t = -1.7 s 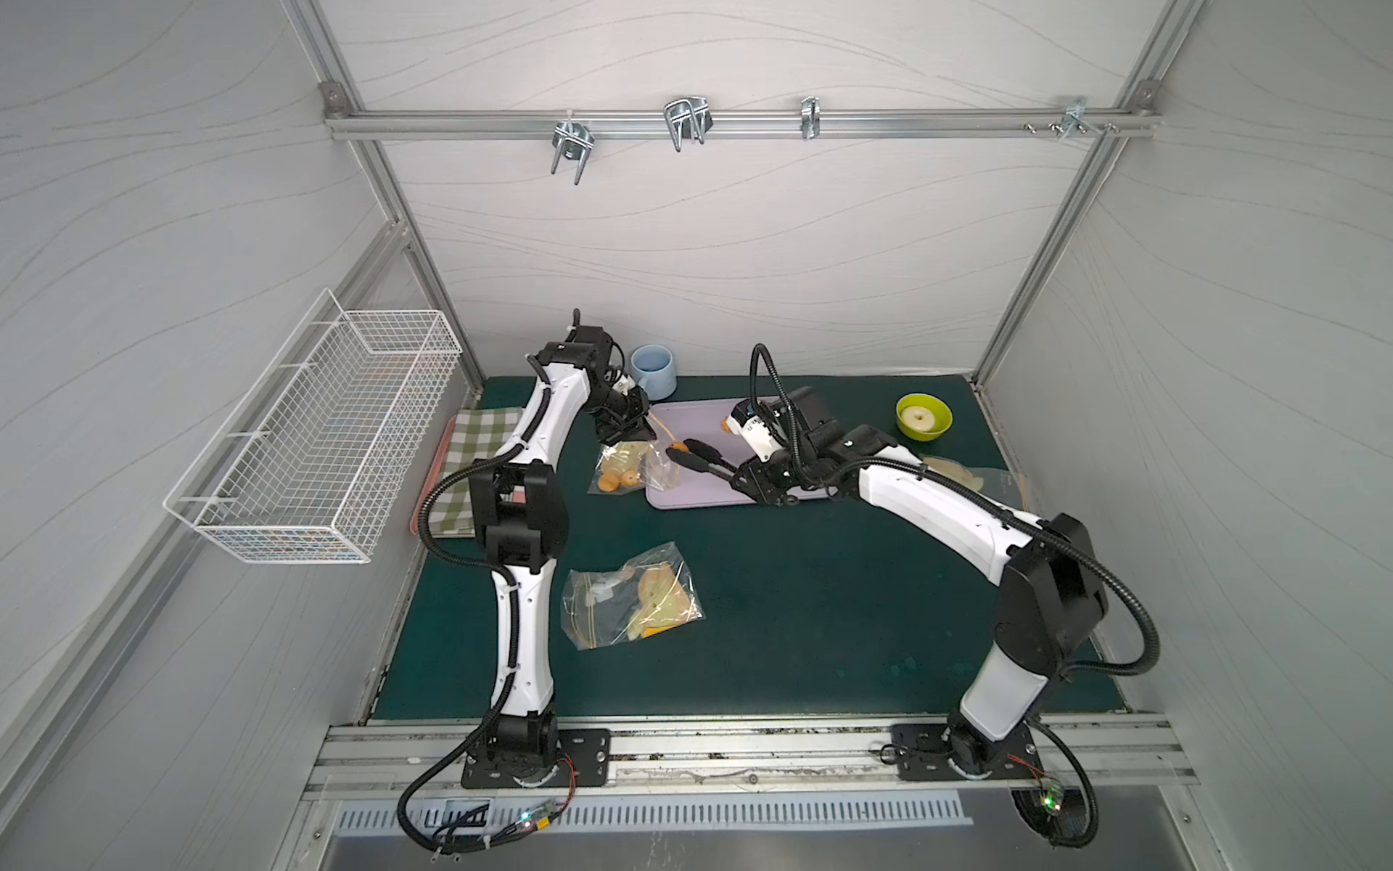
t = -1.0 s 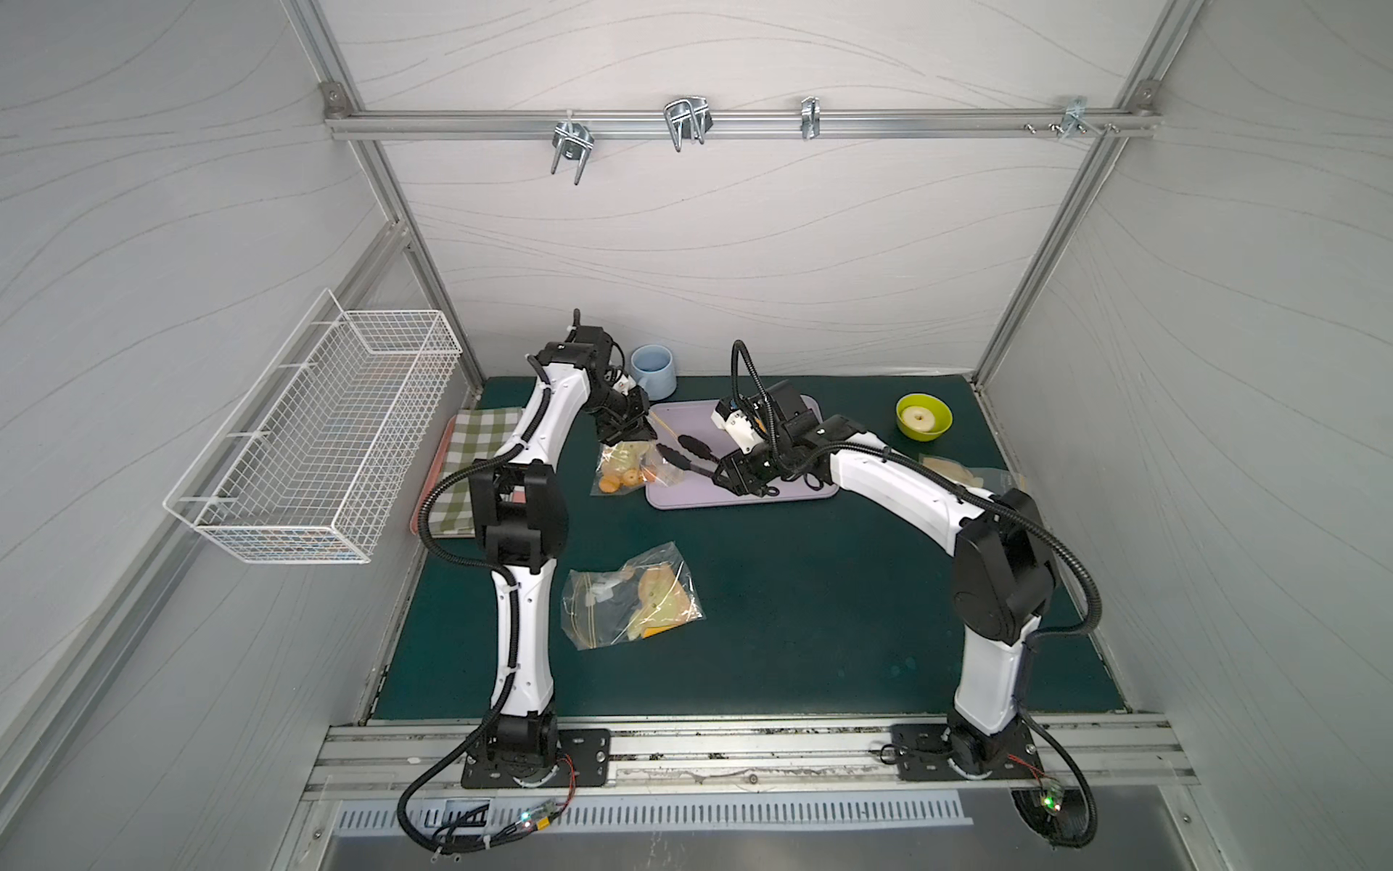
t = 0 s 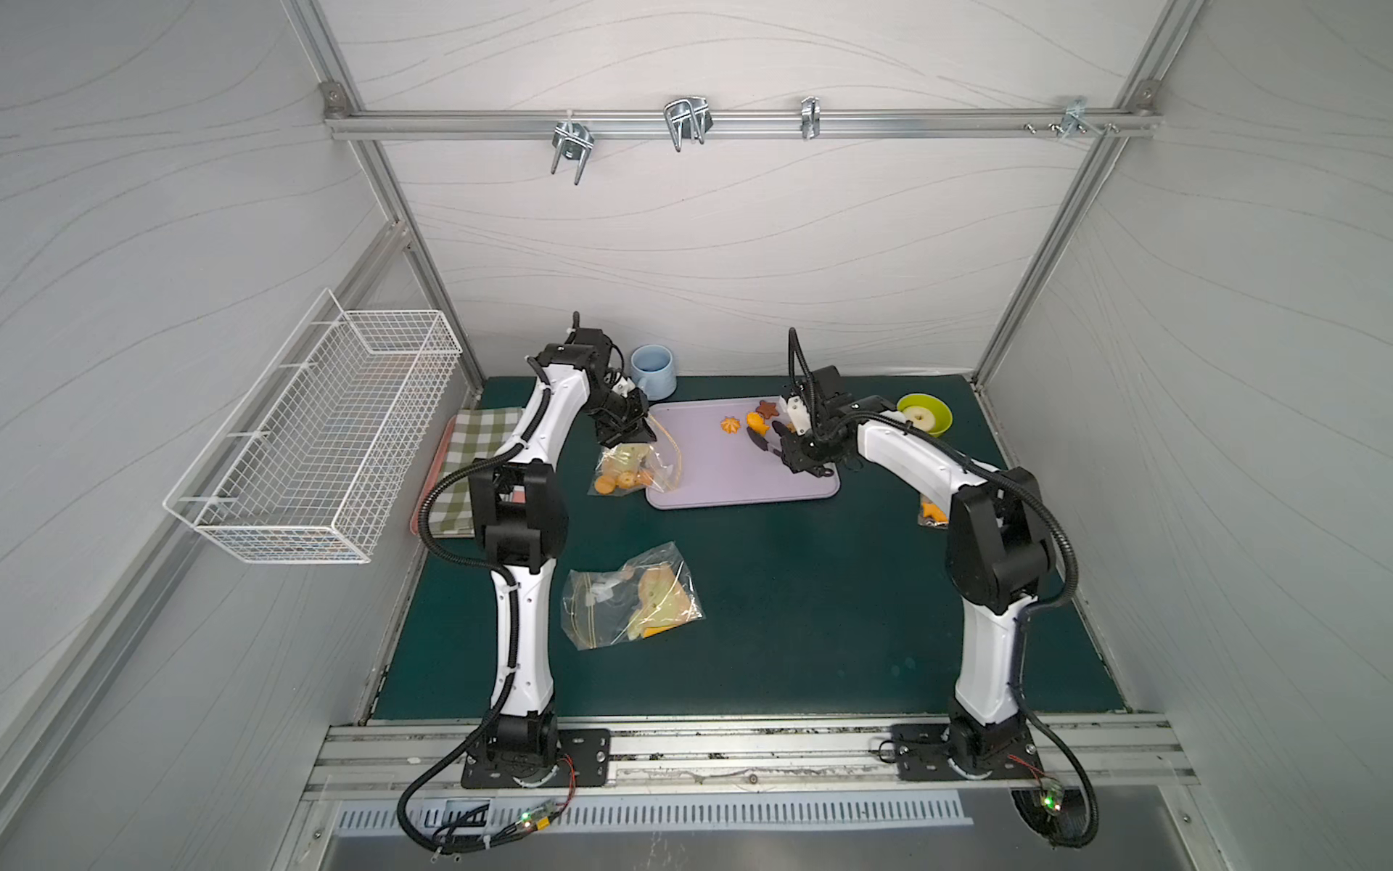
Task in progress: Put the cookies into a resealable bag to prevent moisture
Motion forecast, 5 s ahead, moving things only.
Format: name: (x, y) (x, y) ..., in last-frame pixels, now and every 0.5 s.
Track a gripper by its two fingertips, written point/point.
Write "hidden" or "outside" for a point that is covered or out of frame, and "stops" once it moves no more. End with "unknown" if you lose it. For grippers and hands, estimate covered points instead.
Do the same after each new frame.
clear resealable bag with orange cookies: (633, 459) (633, 459) (633, 459) (633, 459) (633, 460) (633, 461) (631, 463) (629, 464) (635, 456) (639, 441) (651, 429)
black-tipped tongs: (786, 444) (783, 441) (785, 446) (780, 447) (735, 464) (723, 467) (730, 471) (795, 517) (839, 578) (829, 581) (827, 581)
round orange cookie: (755, 420) (755, 420) (755, 425) (741, 420) (680, 437) (667, 458) (655, 470) (651, 473) (651, 469) (654, 452) (659, 445)
robot's left gripper: (654, 440)/(654, 439) (654, 439)/(654, 439) (654, 439)/(654, 438) (654, 439)/(655, 438) (654, 438)/(655, 438) (655, 438)/(655, 437) (654, 438)/(655, 437) (653, 438)/(654, 437) (648, 430)/(649, 430) (641, 412)/(642, 411) (636, 392)/(637, 391)
robot's right gripper: (786, 458)/(807, 450) (781, 452)/(801, 443) (782, 452)/(796, 446) (788, 446)/(801, 442) (738, 474)/(748, 469) (723, 479)/(734, 475) (720, 475)/(735, 470) (802, 496)/(820, 490) (834, 583)/(855, 579) (825, 573)/(869, 567) (802, 511)/(832, 493)

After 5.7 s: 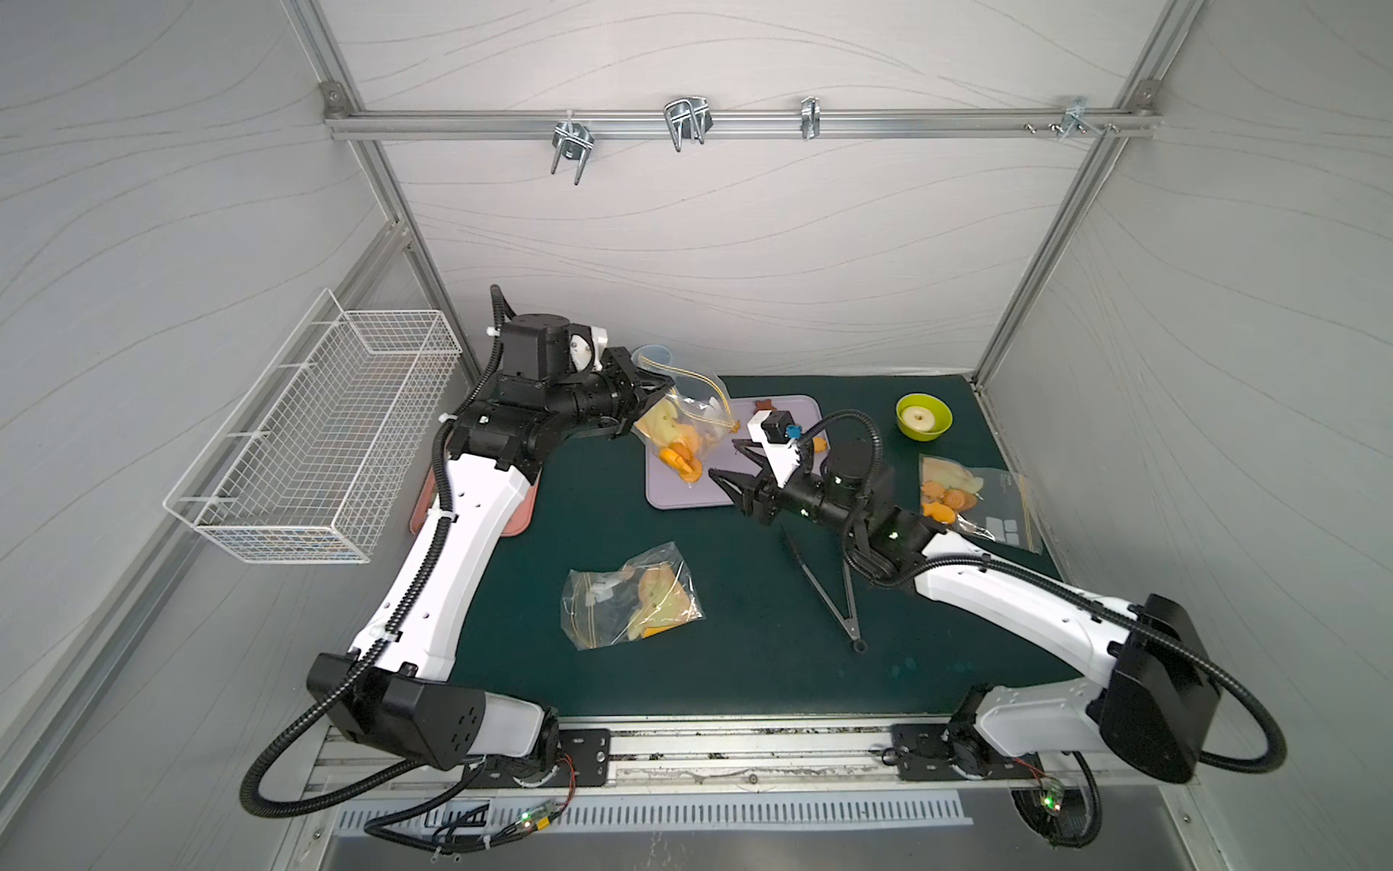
clear resealable bag with orange cookies: (683, 425) (733, 483) (755, 547) (755, 547) (752, 547) (760, 542) (765, 542) (757, 553) stops
round orange cookie: (681, 462) (728, 521) (768, 577) (768, 577) (768, 577) (775, 576) (780, 578) stops
round orange cookie: (677, 453) (724, 511) (764, 571) stops
robot's left gripper: (673, 383)/(673, 382) (752, 471)/(752, 471) (758, 507)/(758, 507) (758, 506)/(758, 505) (745, 501)/(769, 484) (661, 452)/(699, 450) (683, 475)/(705, 509) (716, 502)/(721, 545) (711, 507)/(715, 533) (713, 511)/(716, 528) (715, 519)/(715, 519)
robot's right gripper: (713, 470)/(736, 444) (834, 551)/(858, 523) (818, 592)/(839, 571) (790, 563)/(804, 550) (792, 542)/(792, 542) stops

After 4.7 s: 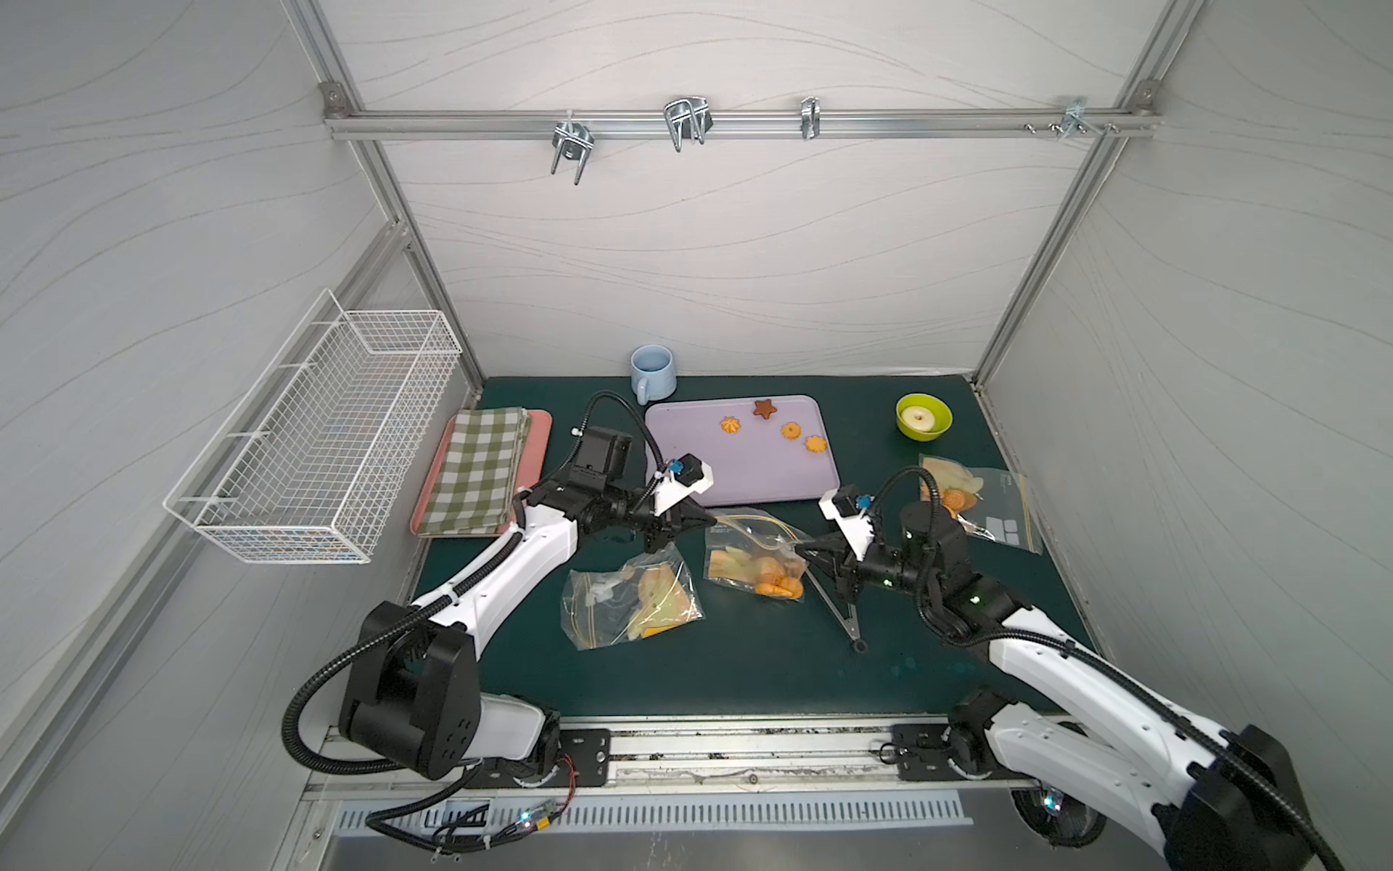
clear resealable bag with orange cookies: (757, 553) (762, 555) (741, 555) (720, 555) (716, 557) stops
clear resealable bag with yellow cookies: (631, 599) (631, 599) (610, 605) (590, 611) (585, 612) stops
round orange cookie: (775, 588) (777, 588) (752, 585) (728, 582) stops
round orange cookie: (768, 573) (770, 573) (747, 572) (723, 571) stops
robot's left gripper: (715, 518)/(715, 521) (725, 530)/(725, 531) (698, 530)/(698, 530) (685, 527)/(685, 527) stops
robot's right gripper: (798, 545)/(798, 545) (805, 539)/(809, 534) (796, 549)/(809, 528) (799, 537)/(813, 509) (789, 586)/(795, 554) (776, 563)/(779, 547) (775, 556)/(776, 552) (774, 555)/(775, 553) (766, 554)/(766, 554) (758, 555)/(758, 554) (751, 554)/(751, 554)

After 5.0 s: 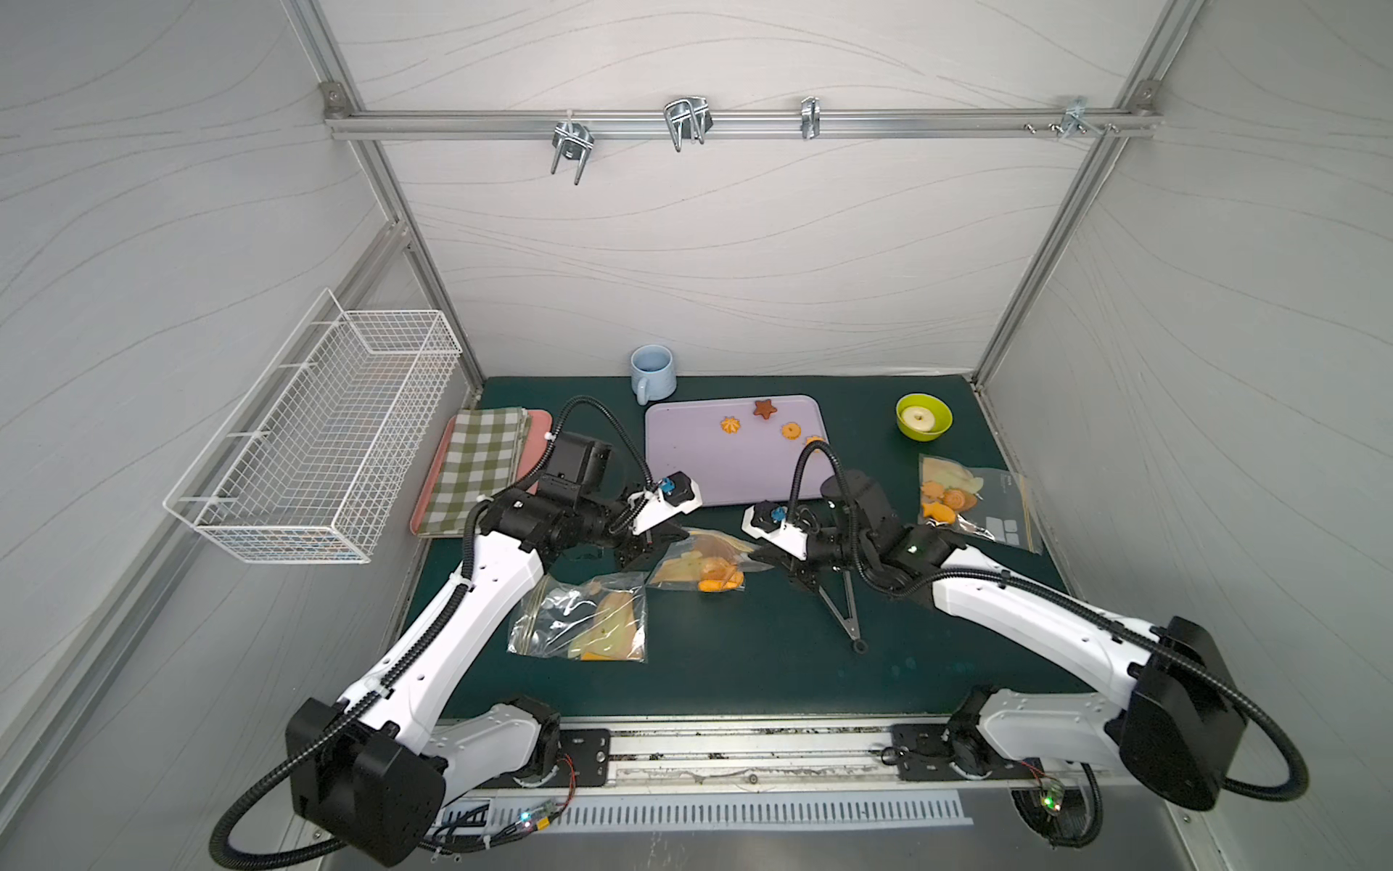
robot's right gripper: (751, 554)/(751, 554) (746, 551)/(746, 551) (740, 547)/(740, 546) (734, 552)/(735, 545) (729, 548)/(731, 539) (723, 544)/(725, 535) (716, 540)/(716, 538) (709, 539)/(709, 538) (699, 538)/(699, 534) (694, 539)/(695, 536) (704, 546)/(705, 539)

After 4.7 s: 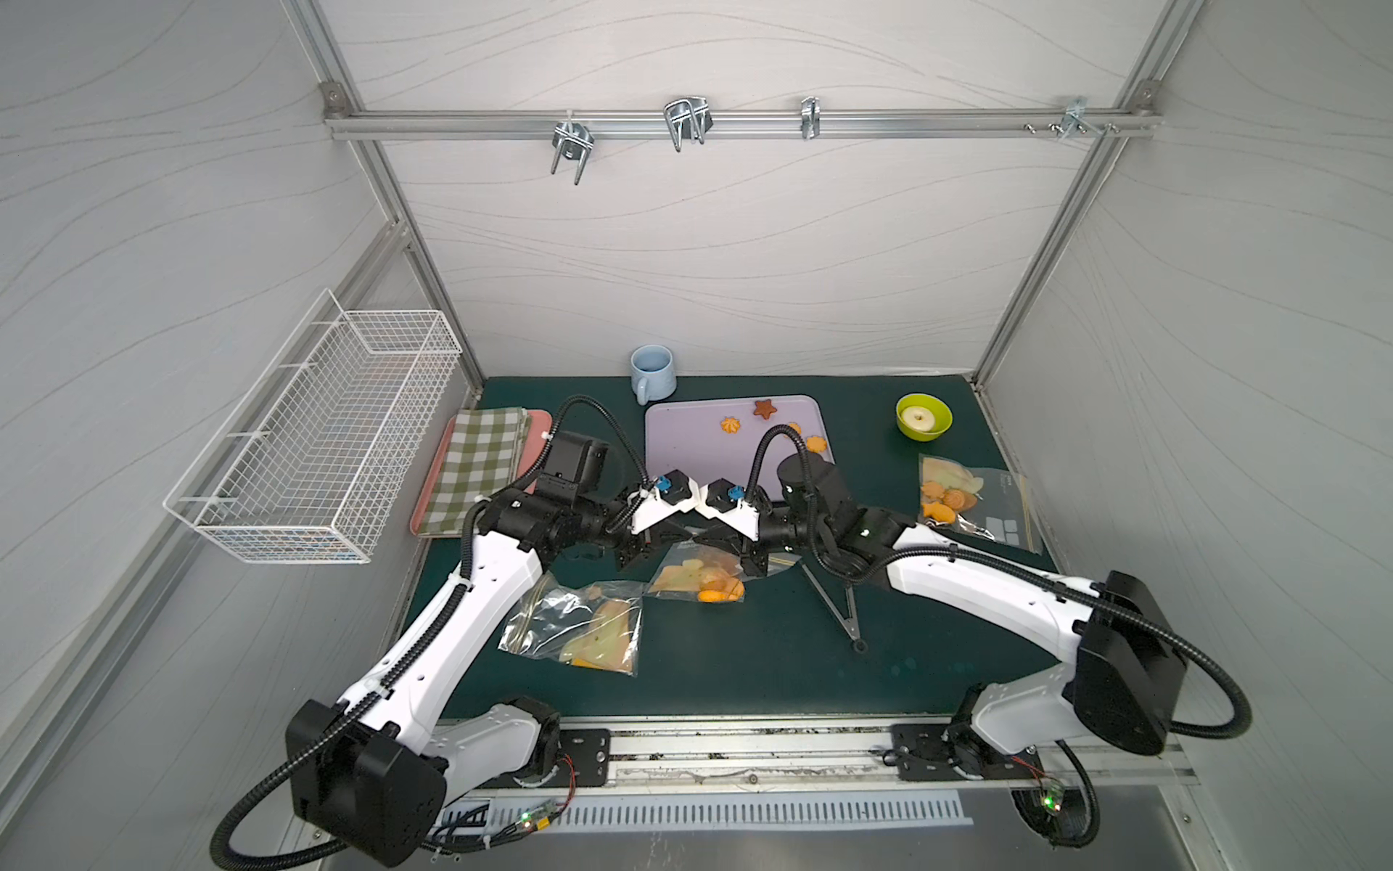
clear resealable bag with orange cookies: (707, 571) (707, 573) (710, 570) (711, 569) (713, 568) (710, 569) (707, 571) (779, 523) (856, 472) (914, 449) (931, 480)
round orange cookie: (714, 594) (714, 597) (714, 597) (714, 598) (714, 599) (712, 598) (710, 597) (779, 558) (854, 516) (902, 496) (899, 518)
round orange cookie: (716, 581) (716, 584) (716, 584) (716, 584) (716, 584) (715, 584) (714, 584) (780, 544) (852, 503) (899, 483) (899, 505)
robot's left gripper: (690, 533)/(690, 534) (691, 535)/(691, 536) (691, 535)/(691, 536) (691, 535)/(691, 535) (691, 535)/(691, 535) (691, 536)/(691, 537) (692, 537)/(692, 537) (690, 498)/(701, 538) (622, 428)/(676, 438) (595, 482)/(650, 470) (586, 506)/(640, 492)
robot's right gripper: (694, 538)/(694, 537) (711, 548)/(712, 541) (735, 551)/(738, 540) (771, 556)/(771, 555) (774, 576)/(784, 548) (773, 558)/(773, 557) (746, 563)/(753, 536) (737, 546)/(737, 546) (859, 430)/(860, 430) (915, 424)/(916, 424) (955, 454)/(968, 459)

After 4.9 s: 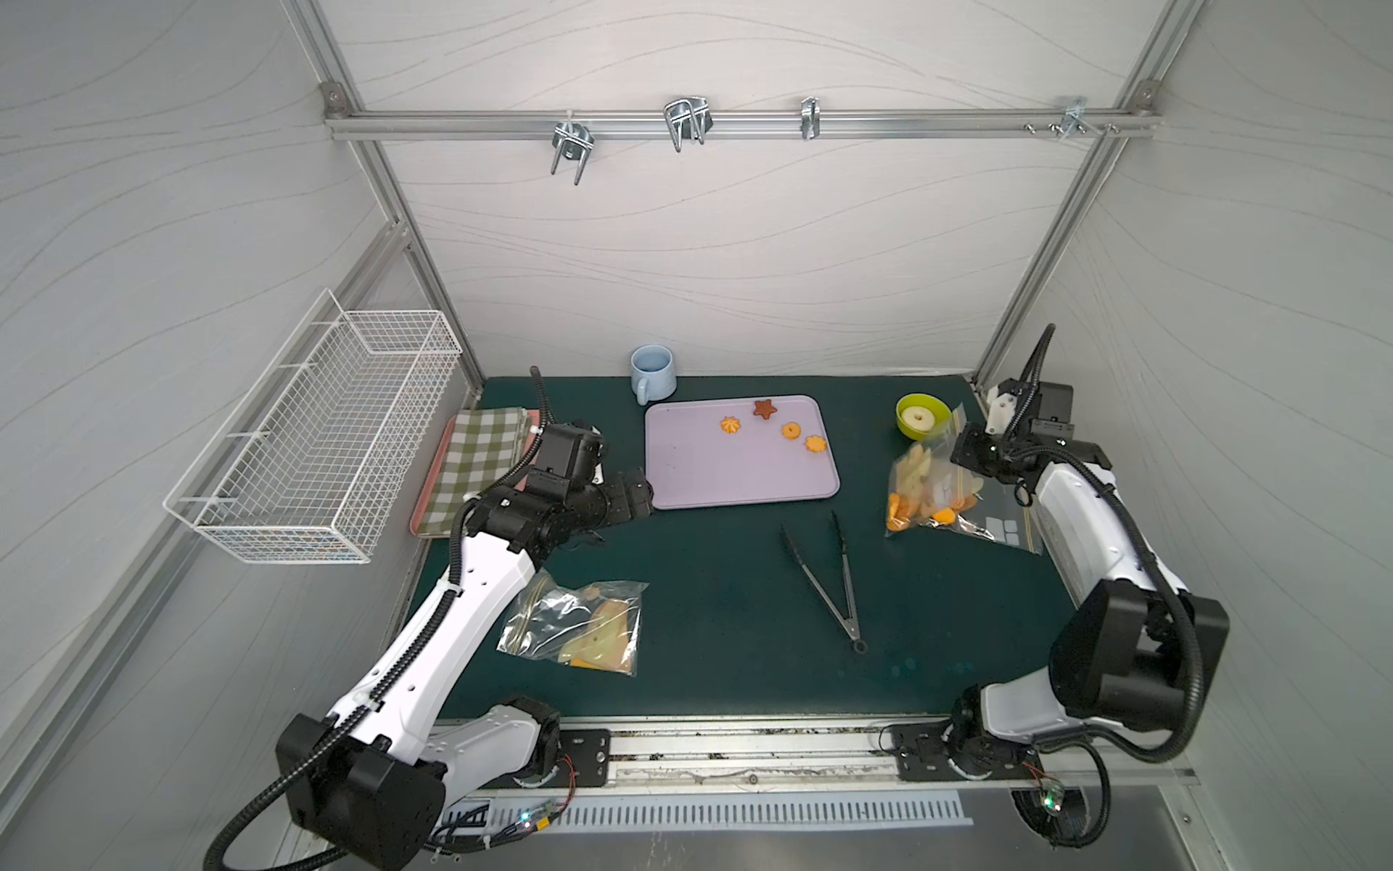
clear resealable bag with orange cookies: (929, 479) (941, 487) (953, 494) stops
clear resealable bag with yellow cookies: (572, 625) (572, 625) (572, 625) (572, 625) (609, 615) (700, 591) (730, 600) stops
robot's left gripper: (593, 503)/(647, 490) (526, 528)/(582, 501) (487, 550)/(541, 515) (489, 552)/(541, 519) (505, 550)/(556, 517) (568, 554)/(604, 530) (598, 576)/(624, 553) (614, 582)/(637, 557) (633, 589)/(654, 564) (664, 583)/(682, 563) (682, 578)/(691, 567)
robot's right gripper: (957, 447)/(960, 448) (893, 442)/(921, 446) (680, 601)/(700, 594) (629, 617)/(647, 613) (644, 611)/(644, 611) (756, 573)/(756, 573) (791, 597)/(791, 597) stops

